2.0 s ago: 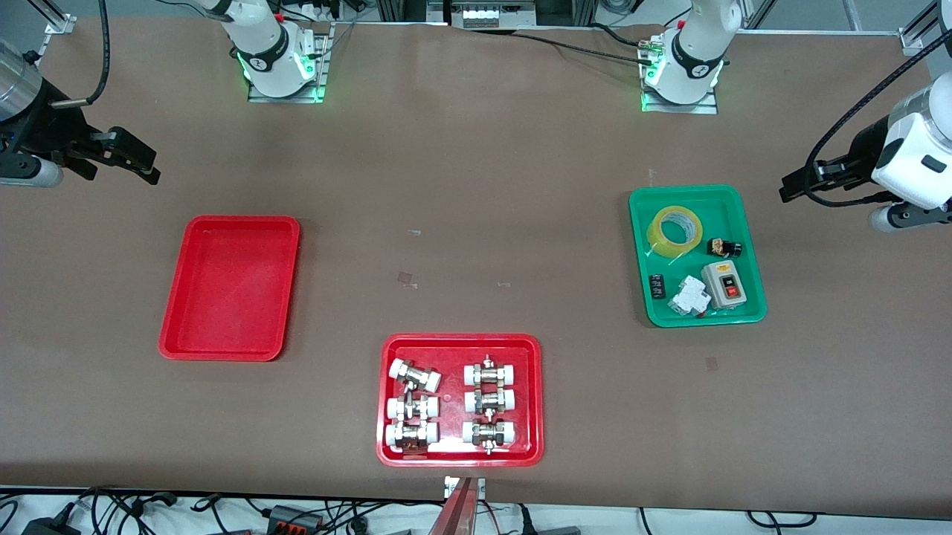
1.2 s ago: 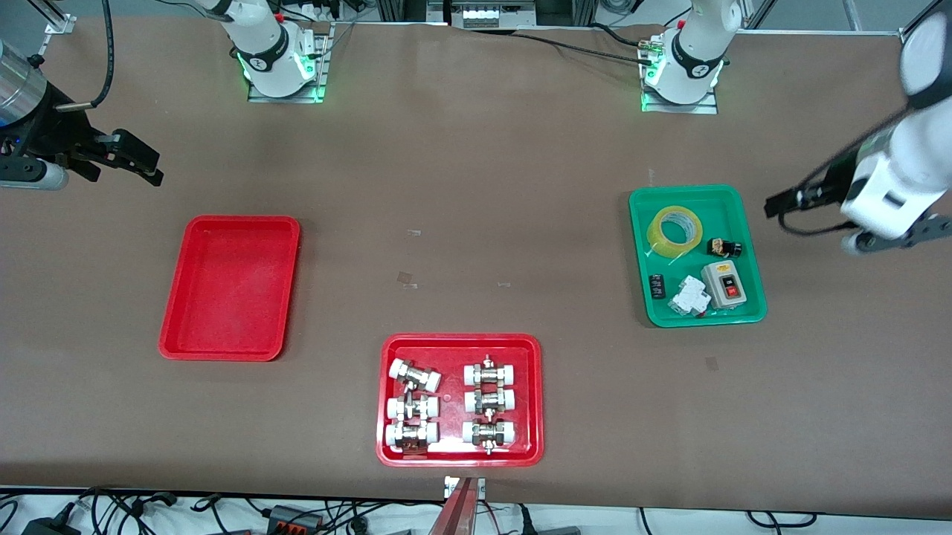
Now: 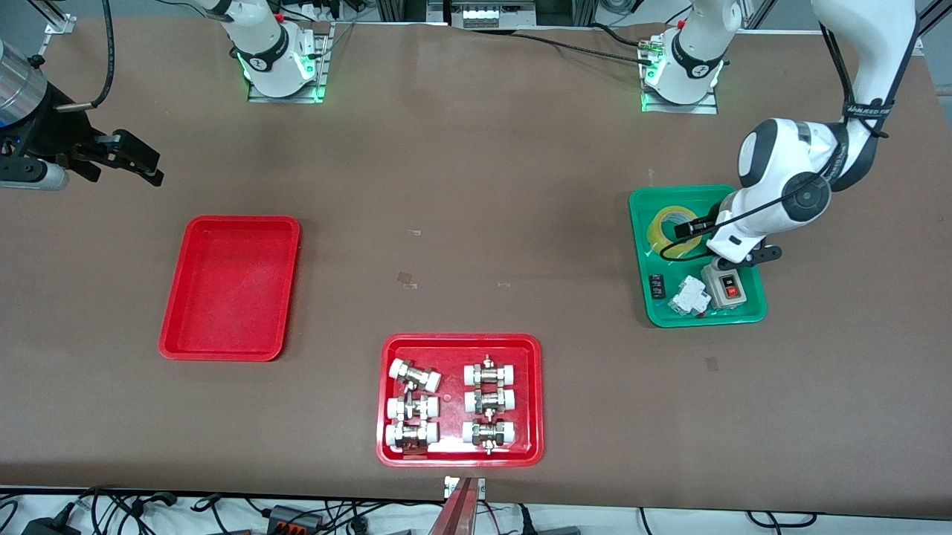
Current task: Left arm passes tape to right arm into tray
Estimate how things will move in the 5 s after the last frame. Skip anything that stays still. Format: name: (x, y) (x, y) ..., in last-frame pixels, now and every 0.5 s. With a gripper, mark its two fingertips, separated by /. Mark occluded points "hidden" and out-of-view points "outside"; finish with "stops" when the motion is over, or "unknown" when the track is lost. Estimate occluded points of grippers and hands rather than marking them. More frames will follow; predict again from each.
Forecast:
yellow tape roll: (674, 232) (674, 232) (674, 232) (679, 233) (696, 227) (717, 213) (661, 221) (594, 247) (546, 261) (496, 258) (448, 260)
robot's left gripper: (680, 232)/(717, 223) (676, 229)/(713, 222) (683, 231)/(713, 223) (692, 228)/(700, 226) (706, 222)/(716, 219) (740, 201)/(751, 197) (680, 216)/(691, 213) (595, 251)/(605, 248) (582, 254)/(593, 251) (513, 247)/(522, 243) (455, 245)/(462, 238)
robot's right gripper: (99, 177)/(158, 181) (99, 177)/(158, 181) (99, 177)/(158, 181) (100, 177)/(158, 181) (100, 177)/(158, 181) (100, 177)/(158, 181) (100, 177)/(158, 181) (97, 180)/(153, 186) (133, 176)/(185, 178) (232, 183)/(268, 174) (346, 234)/(378, 219)

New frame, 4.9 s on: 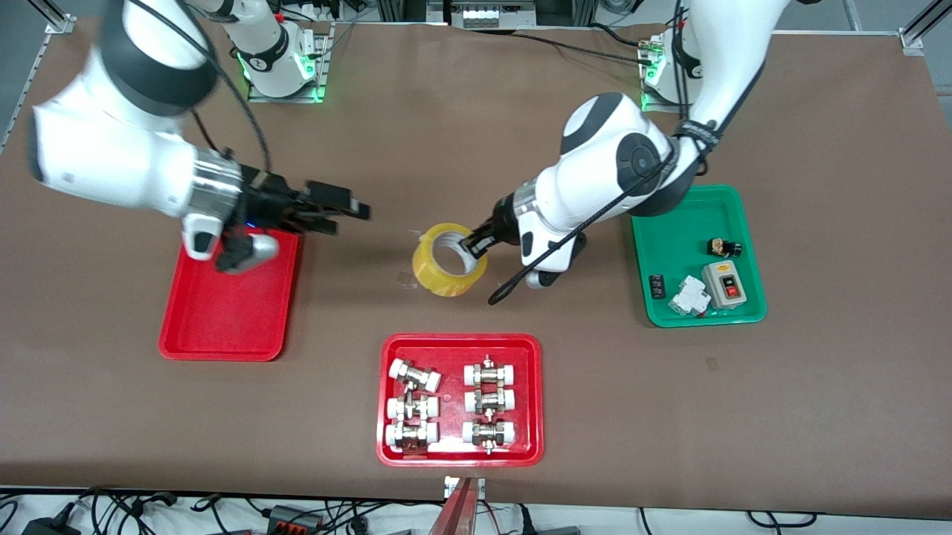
yellow tape roll: (449, 260) (436, 262) (431, 263) (433, 264) (433, 266) (369, 280) (290, 277) (254, 269) (236, 272) stops
robot's left gripper: (461, 246)/(469, 239) (439, 245)/(445, 237) (440, 246)/(445, 238) (441, 248)/(446, 239) (472, 278)/(491, 248) (617, 284)/(640, 242) (710, 239)/(762, 223) (779, 233)/(842, 234) (796, 217)/(862, 215) (787, 189)/(849, 186) (786, 192)/(848, 190)
robot's right gripper: (336, 228)/(367, 214) (384, 260)/(413, 246) (394, 262)/(418, 249) (400, 261)/(417, 253) (400, 262)/(417, 253) (347, 279)/(364, 273) (238, 274)/(251, 268) (210, 268)/(219, 259) (208, 277)/(226, 262) (178, 298)/(210, 274) (127, 249)/(177, 239)

